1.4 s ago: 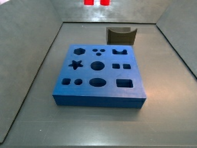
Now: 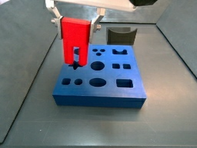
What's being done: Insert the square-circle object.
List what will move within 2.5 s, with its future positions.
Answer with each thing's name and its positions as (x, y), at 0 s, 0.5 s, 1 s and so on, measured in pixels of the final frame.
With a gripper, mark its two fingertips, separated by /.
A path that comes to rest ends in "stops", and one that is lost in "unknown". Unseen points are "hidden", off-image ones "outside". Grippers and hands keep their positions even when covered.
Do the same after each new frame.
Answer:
red square-circle peg: (76, 40) (71, 56) (66, 63) (68, 63) (64, 69) (62, 72)
blue shape board: (100, 74) (100, 74) (100, 74) (100, 74) (97, 76) (95, 77)
gripper: (84, 40)/(67, 38) (80, 56)/(64, 55) (74, 63)/(58, 62) (78, 63)/(62, 62) (72, 70)/(57, 68) (70, 73)/(55, 72)

